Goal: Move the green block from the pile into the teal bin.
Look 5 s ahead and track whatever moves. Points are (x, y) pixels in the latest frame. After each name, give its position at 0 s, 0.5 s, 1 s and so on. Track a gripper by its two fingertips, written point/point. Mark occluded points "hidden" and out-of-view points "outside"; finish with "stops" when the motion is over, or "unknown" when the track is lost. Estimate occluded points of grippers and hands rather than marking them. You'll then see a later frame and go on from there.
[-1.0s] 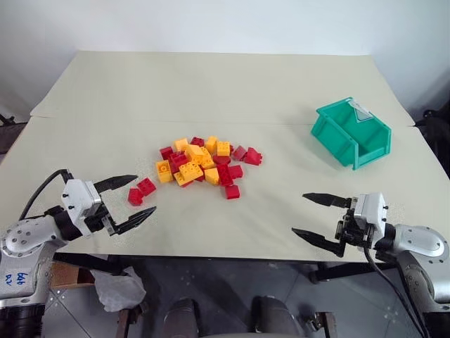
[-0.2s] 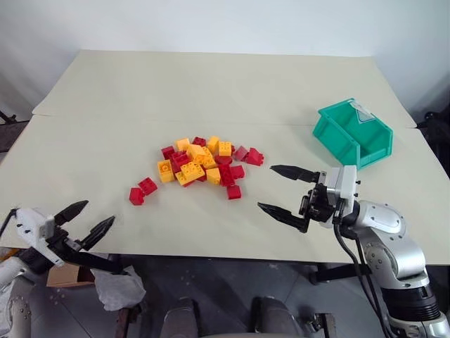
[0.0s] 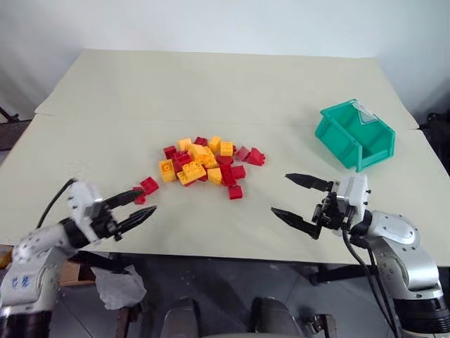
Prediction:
green block: hidden hidden (181, 153) (181, 153) (181, 153) (179, 154) (178, 154) (182, 152) (185, 149) (266, 167) (288, 200)
long yellow block: (193, 171) (190, 166) (174, 149) (165, 159) (167, 164) (165, 165) (163, 166) (167, 171) (167, 172) (175, 171) (174, 170)
square yellow block: (198, 154) (196, 150) (191, 134) (191, 134) (190, 134) (188, 134) (187, 134) (188, 131) (190, 130) hidden (197, 130)
square yellow block: (185, 145) (182, 142) (172, 129) (170, 127) (169, 127) (166, 127) (165, 127) hidden hidden hidden (173, 127)
square yellow block: (167, 170) hidden (167, 172) (167, 172) (166, 172) (164, 173) (163, 173) (155, 174) (154, 174) hidden (162, 172)
red block: (170, 152) (169, 152) hidden (162, 144) (160, 144) (158, 144) hidden hidden hidden hidden (165, 143)
red block: (182, 159) (181, 153) (177, 130) (174, 132) (173, 132) (171, 132) (170, 132) hidden (172, 133) hidden (177, 132)
left gripper: (144, 191)/(157, 206) (201, 173)/(202, 176) (179, 135)/(180, 138) (170, 160)/(172, 163) (142, 183)/(150, 189) (114, 165)/(131, 178) (167, 137)/(182, 155) (180, 141)/(188, 159) (181, 141)/(188, 155) (264, 156)/(262, 174) (289, 183)/(285, 211)
right gripper: (285, 175)/(271, 208) (302, 176)/(283, 206) (304, 175)/(283, 205) (299, 174)/(279, 205) (297, 169)/(276, 201) (297, 162)/(276, 194) (294, 163)/(274, 195) (298, 166)/(275, 196) (302, 168)/(278, 197) (338, 180)/(308, 206) (355, 188)/(321, 211)

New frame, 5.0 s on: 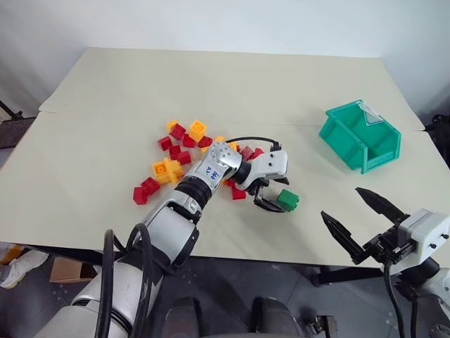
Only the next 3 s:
green block: (288, 200) (283, 199) (295, 182) (306, 166) (366, 114) (363, 127) hidden
long yellow block: (174, 170) (169, 170) (169, 169) (168, 169) (162, 172) stops
square yellow block: (197, 130) (193, 130) (192, 130) (191, 130) (186, 131) stops
square yellow block: (173, 127) (168, 127) (167, 127) (167, 127) (162, 128) stops
square yellow block: (162, 172) (157, 174) (156, 173) (155, 172) (151, 173) stops
red block: (165, 143) (160, 144) (160, 144) (159, 144) (154, 145) stops
red block: (177, 132) hidden hidden (172, 132) (167, 133) stops
left gripper: (289, 183)/(285, 211) (226, 144)/(228, 178) (207, 158)/(214, 190) (188, 171)/(201, 203) (186, 159)/(206, 184) (186, 158)/(205, 184) (144, 183)/(162, 210)
right gripper: (355, 188)/(321, 211) (340, 201)/(317, 230) (330, 180)/(311, 202) (320, 160)/(305, 175) (371, 109)/(354, 115) (357, 115)/(341, 116) (327, 159)/(313, 192)

